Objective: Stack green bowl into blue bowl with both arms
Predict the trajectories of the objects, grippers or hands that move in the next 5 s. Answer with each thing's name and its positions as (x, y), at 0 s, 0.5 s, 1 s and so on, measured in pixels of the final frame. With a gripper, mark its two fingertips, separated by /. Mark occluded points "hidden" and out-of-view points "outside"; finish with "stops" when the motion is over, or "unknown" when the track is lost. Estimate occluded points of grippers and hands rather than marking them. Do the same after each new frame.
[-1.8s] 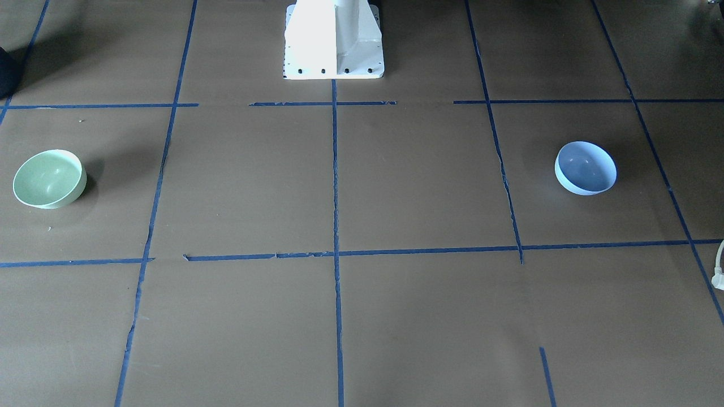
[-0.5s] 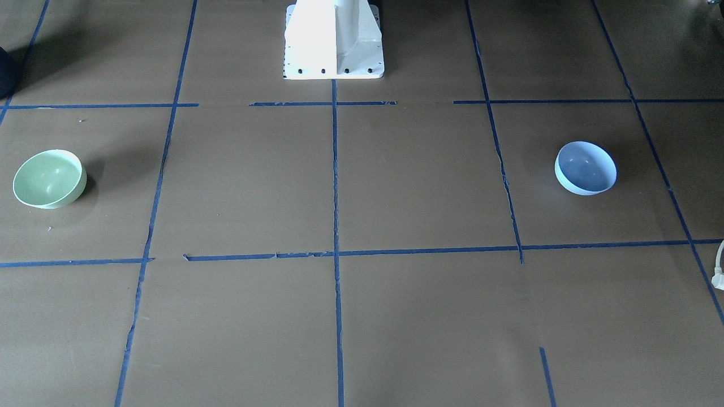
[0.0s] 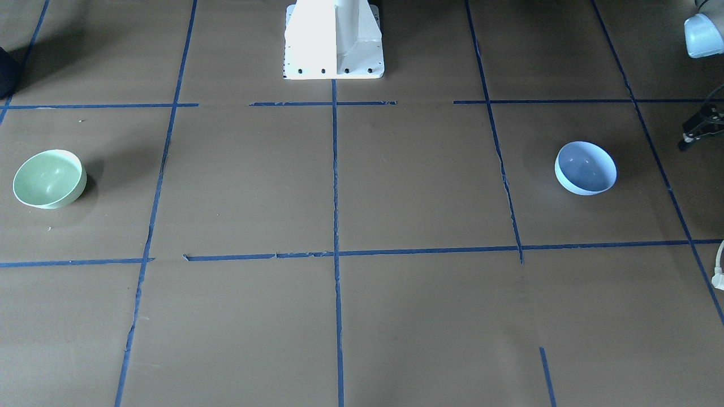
blue bowl: (585, 168) (584, 168) (584, 168) (564, 169) (484, 169) (404, 170) (358, 173) (344, 176) (335, 179) stops
robot's left gripper: (722, 155)/(680, 149) (645, 164)/(611, 163) (618, 168)/(598, 168) (604, 168)/(603, 168) (571, 176)/(569, 176) (440, 175)/(438, 175) (371, 171)/(369, 171) (364, 177)/(361, 177) (402, 172)/(373, 174) (578, 179)/(532, 174) outside/(722, 136)

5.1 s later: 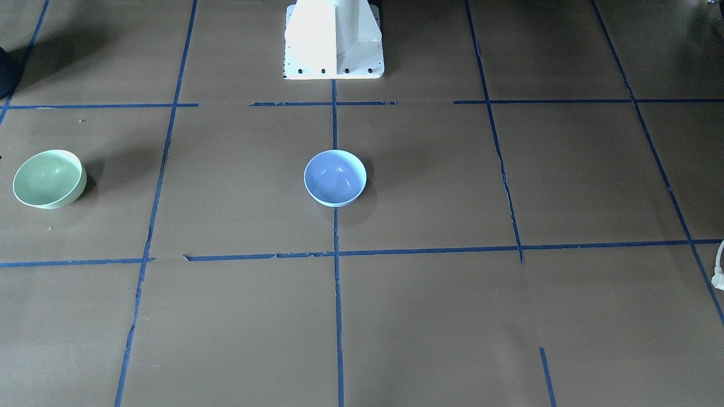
green bowl: (50, 179) (50, 179) (52, 179) (80, 183) (109, 187) (173, 183) (261, 174) (336, 167) (335, 169) stops
robot's right gripper: (1, 163)/outside (21, 164)/outside (47, 177)/(11, 178) (47, 178)/(34, 178) (71, 184)/(69, 184) (197, 181)/(195, 180) (301, 155)/(299, 155) (313, 157)/(312, 156) (311, 164)/(307, 162) (309, 171)/(281, 161) (183, 212)/(135, 206)

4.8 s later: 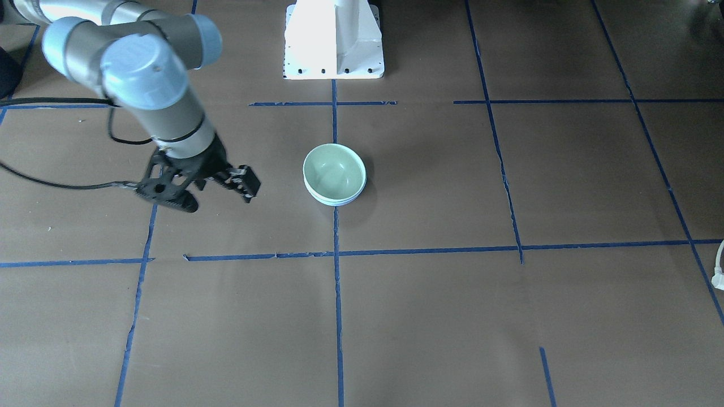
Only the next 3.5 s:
robot's right gripper: (250, 196)/(208, 185) (66, 217)/(13, 219) outside outside outside stops

